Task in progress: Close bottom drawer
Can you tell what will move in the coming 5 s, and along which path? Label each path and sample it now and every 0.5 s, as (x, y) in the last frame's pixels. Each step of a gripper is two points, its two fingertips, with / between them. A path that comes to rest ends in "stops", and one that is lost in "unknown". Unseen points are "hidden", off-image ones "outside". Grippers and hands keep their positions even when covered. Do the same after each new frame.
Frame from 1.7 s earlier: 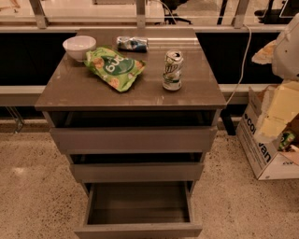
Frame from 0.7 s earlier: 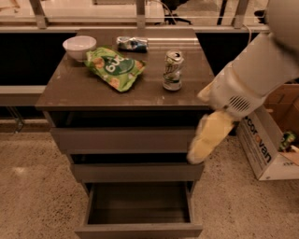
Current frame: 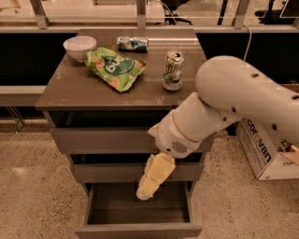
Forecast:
robot gripper: (149, 132)/(142, 197) (149, 155)/(141, 213) (148, 177)/(140, 229) (145, 196)/(137, 237) (137, 209)/(130, 237) (129, 221)/(123, 237) (127, 226)/(121, 237) (127, 229)/(123, 237) (128, 237)/(125, 237) (128, 237)/(124, 237) outside

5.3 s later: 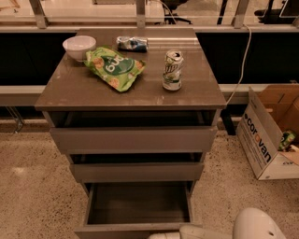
gray drawer: (139, 211) (139, 211) (139, 211) (139, 211) (139, 211) (139, 204) (139, 198) (139, 197) (138, 196) (138, 194) (138, 192)
robot gripper: outside outside outside outside outside outside (127, 222)/(125, 224) (125, 222)/(122, 224) (117, 223)/(115, 225) (117, 216)/(115, 218) (118, 209)/(115, 211)

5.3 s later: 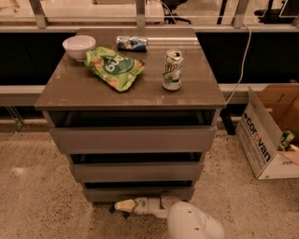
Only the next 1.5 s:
robot gripper: (118, 205)/(115, 206) (117, 206)/(115, 207) (115, 214)/(113, 215) (114, 221)/(111, 223)

